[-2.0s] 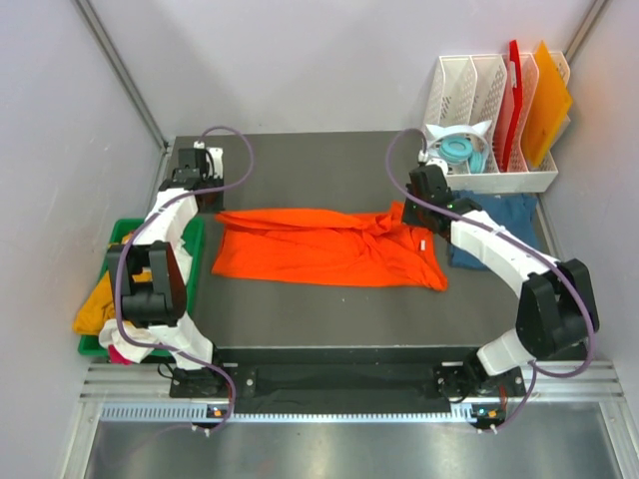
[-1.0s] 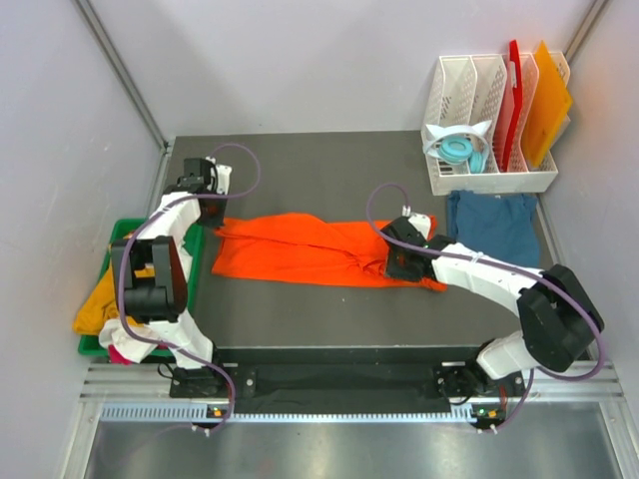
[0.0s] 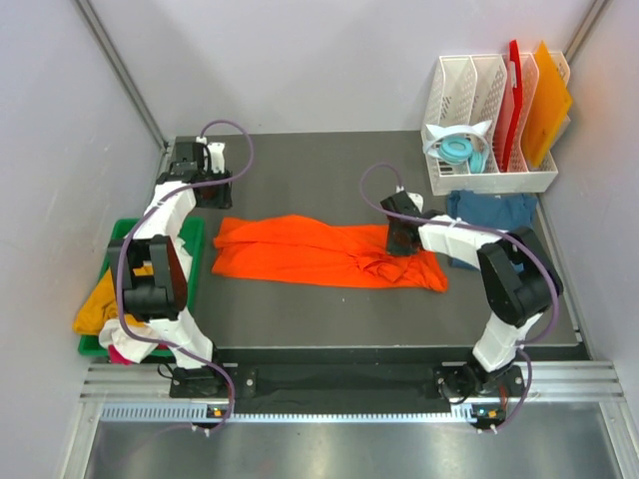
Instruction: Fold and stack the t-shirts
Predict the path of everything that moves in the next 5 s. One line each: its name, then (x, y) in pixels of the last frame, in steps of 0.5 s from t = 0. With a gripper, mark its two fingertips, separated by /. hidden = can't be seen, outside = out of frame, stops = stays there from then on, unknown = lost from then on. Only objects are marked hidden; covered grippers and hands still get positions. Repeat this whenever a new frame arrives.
orange t-shirt: (329, 252) (329, 252) (329, 252) (331, 254) (332, 256) (332, 258) (332, 258) (332, 257) (332, 259) (327, 254) (318, 243)
robot's left gripper: (217, 204)/(231, 205) (221, 206)/(239, 207) (237, 220)/(247, 221) (234, 226)/(243, 227) (231, 227)/(242, 228) (236, 207)/(249, 208) (237, 214)/(249, 216) (249, 218)/(255, 219) (247, 228)/(247, 228) (239, 253)/(239, 253) (248, 273)/(248, 273)
robot's right gripper: (394, 252)/(394, 252) (372, 229)/(377, 229) (370, 259)/(370, 259) (383, 274)/(383, 274) (386, 273)/(390, 273) (327, 245)/(332, 243) (347, 273)/(352, 273) (376, 314)/(376, 314) (384, 301)/(384, 301) (393, 262)/(393, 262) (375, 214)/(375, 214)

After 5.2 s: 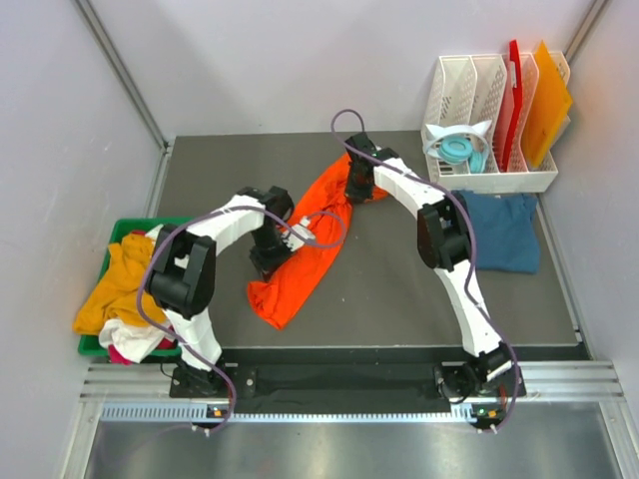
orange t-shirt: (313, 237) (312, 236) (309, 236) (309, 236) (309, 236) (310, 237) (315, 242) (329, 253) (339, 259) (344, 261) (344, 262)
robot's left gripper: (266, 283)/(266, 283) (288, 297)/(288, 297) (263, 247)/(263, 247) (249, 248)/(249, 248) (243, 248)/(243, 248) (243, 248)/(243, 248) (243, 248)/(243, 248) (244, 245)/(244, 245) (250, 244)/(250, 244) (286, 196)/(286, 196) (322, 200)/(322, 200)
robot's right gripper: (350, 203)/(350, 203) (336, 210)/(337, 210) (364, 199)/(368, 199) (339, 249)/(342, 249) (280, 289)/(284, 287) (293, 302)/(299, 300) (314, 311)/(321, 311) (344, 319)/(352, 321) (371, 321)/(381, 323) (349, 192)/(353, 193) (360, 201)/(360, 201)

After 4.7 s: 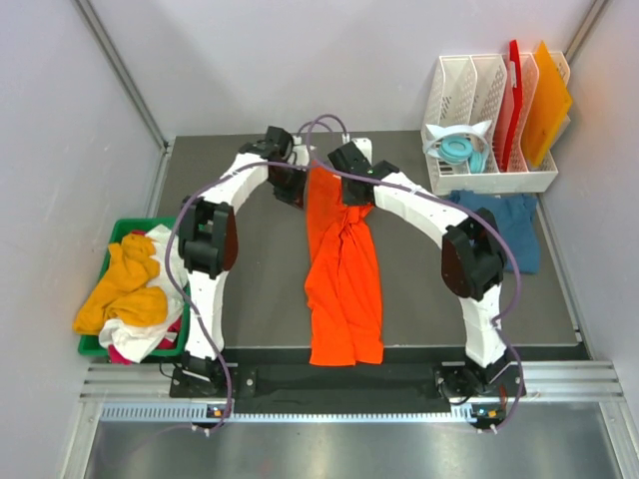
orange t-shirt: (344, 261) (344, 263) (344, 261) (344, 250) (343, 239) (343, 239) (343, 239) (339, 241) (335, 246) stops
robot's left gripper: (302, 208)/(302, 208) (325, 210)/(325, 210) (326, 211)/(326, 211) (316, 193)/(317, 193) (302, 179)/(311, 181) (267, 163)/(283, 166) (235, 194)/(252, 196) (232, 220)/(248, 222) (235, 223)/(250, 225) (254, 230)/(267, 231) (258, 212)/(271, 212)
robot's right gripper: (355, 200)/(355, 200) (356, 211)/(356, 211) (352, 217)/(352, 217) (356, 200)/(357, 200) (358, 195)/(363, 196) (342, 226)/(346, 226) (345, 304)/(345, 304) (326, 315)/(326, 315) (317, 317)/(323, 315) (336, 275)/(339, 275) (370, 162)/(370, 162)

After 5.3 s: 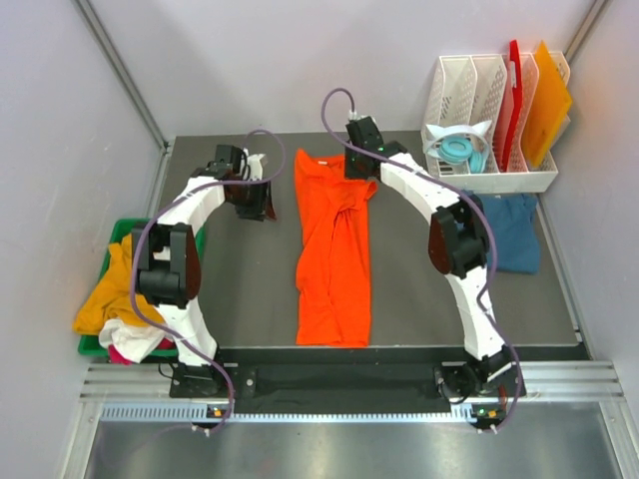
robot's left gripper: (264, 219)/(276, 219) (264, 220)/(275, 220) (259, 217)/(271, 217) (234, 236)/(252, 239) (218, 244)/(238, 247) (225, 235)/(250, 239) (218, 227)/(249, 230) (212, 228)/(243, 228) (212, 228)/(243, 227) (231, 211)/(265, 210) (256, 277)/(287, 265)
robot's right gripper: (349, 175)/(349, 175) (357, 204)/(357, 204) (353, 198)/(371, 199) (331, 250)/(356, 244) (309, 282)/(345, 277) (319, 273)/(362, 267) (354, 237)/(397, 240) (420, 203)/(461, 209) (400, 194)/(439, 197) (393, 220)/(430, 219) (399, 230)/(436, 230)

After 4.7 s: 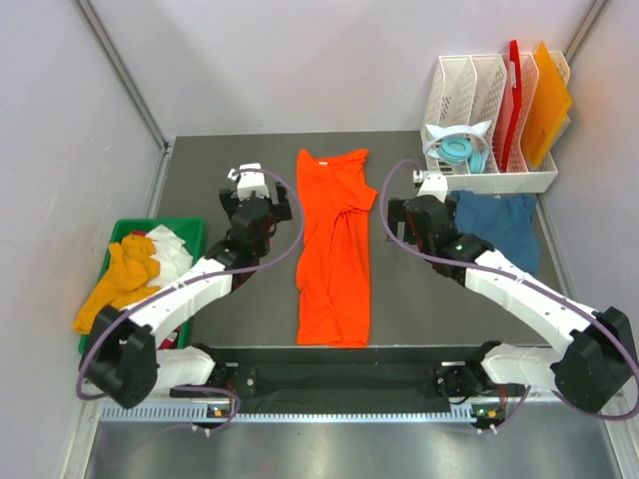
orange t-shirt: (334, 246) (334, 246) (334, 246) (334, 246) (334, 246) (334, 246) (334, 246) (334, 246) (336, 247) (337, 241) (337, 223)
robot's left gripper: (245, 200)/(280, 195) (257, 288)/(289, 276) (283, 331)/(311, 330) (291, 331)/(303, 330) (306, 328)/(306, 328) (307, 329)/(307, 329) (309, 329)/(309, 329) (310, 330)/(310, 330) (307, 335)/(307, 335) (311, 317)/(311, 317) (305, 275)/(305, 275)
robot's right gripper: (394, 222)/(431, 221) (400, 233)/(438, 233) (382, 271)/(419, 267) (378, 283)/(414, 278) (375, 287)/(411, 283) (361, 327)/(392, 319) (362, 334)/(381, 331) (361, 334)/(368, 333) (372, 340)/(372, 340) (375, 319)/(375, 319) (381, 264)/(381, 264)

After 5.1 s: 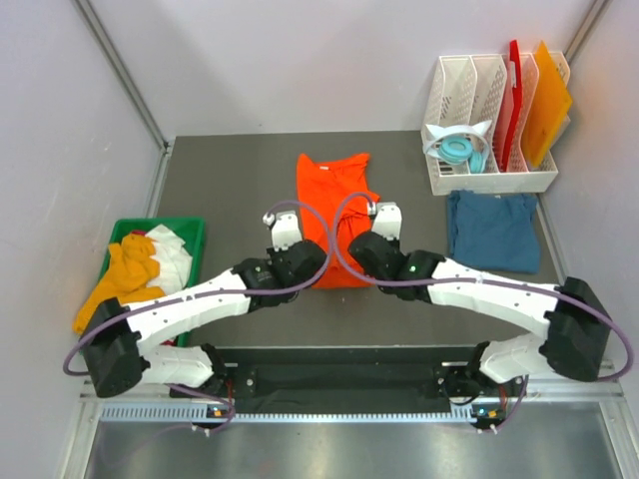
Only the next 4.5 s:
robot's left gripper: (299, 263)/(299, 263) (306, 236)/(306, 236) (304, 231)/(304, 231) (293, 226)/(316, 224) (311, 235)/(311, 235) (312, 261)/(312, 261) (311, 267)/(311, 267) (311, 267)/(311, 267) (311, 248)/(316, 248) (323, 245)/(323, 245)
robot's right gripper: (375, 253)/(375, 253) (376, 235)/(376, 235) (371, 229)/(371, 229) (356, 224)/(383, 223) (351, 242)/(351, 242) (347, 249)/(347, 249) (346, 231)/(346, 231) (345, 198)/(345, 198) (345, 193)/(354, 193) (357, 252)/(357, 252)

